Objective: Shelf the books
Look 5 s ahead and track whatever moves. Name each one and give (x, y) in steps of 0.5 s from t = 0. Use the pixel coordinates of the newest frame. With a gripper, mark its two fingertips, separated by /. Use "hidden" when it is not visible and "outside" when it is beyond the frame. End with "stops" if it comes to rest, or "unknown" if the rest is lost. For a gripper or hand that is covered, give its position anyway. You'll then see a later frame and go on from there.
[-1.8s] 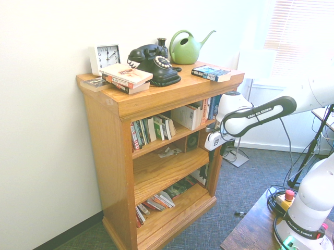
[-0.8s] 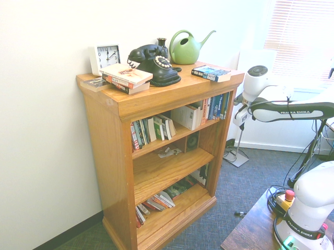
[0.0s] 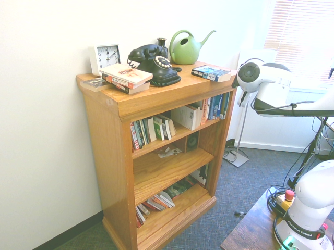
robot gripper: (245, 104)/(256, 92) (239, 97)/(243, 81) (223, 92)/(225, 74) (219, 90)/(220, 72) (216, 88)/(218, 70) (215, 86)/(216, 68) (214, 84)/(215, 67) (214, 84)/(215, 67) (215, 82)/(216, 68) (215, 78)/(216, 72) (219, 76)/(219, 70)

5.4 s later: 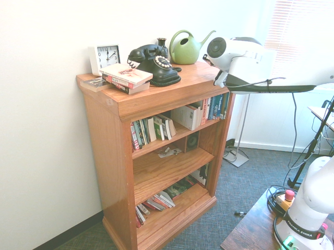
blue paperback book: hidden hidden hidden (205, 124) (194, 125) (185, 121) (180, 121) (176, 120) (173, 119) (170, 119) (168, 118)
robot gripper: (229, 73)/(231, 68) (223, 93)/(226, 89) (217, 114)/(220, 109) (210, 131)/(213, 126) (199, 131)/(202, 127) (189, 127)/(193, 123) (183, 126)/(188, 122) (179, 126)/(183, 122) (176, 125)/(181, 121) (173, 124)/(178, 120) (170, 125)/(176, 119)

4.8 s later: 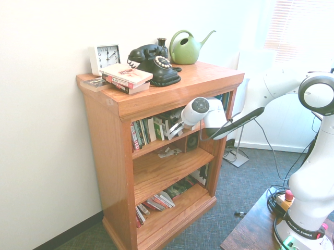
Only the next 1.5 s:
robot gripper: (171, 124)/(175, 120) (168, 126)/(176, 117) (168, 126)/(181, 114) (172, 126)/(185, 114)

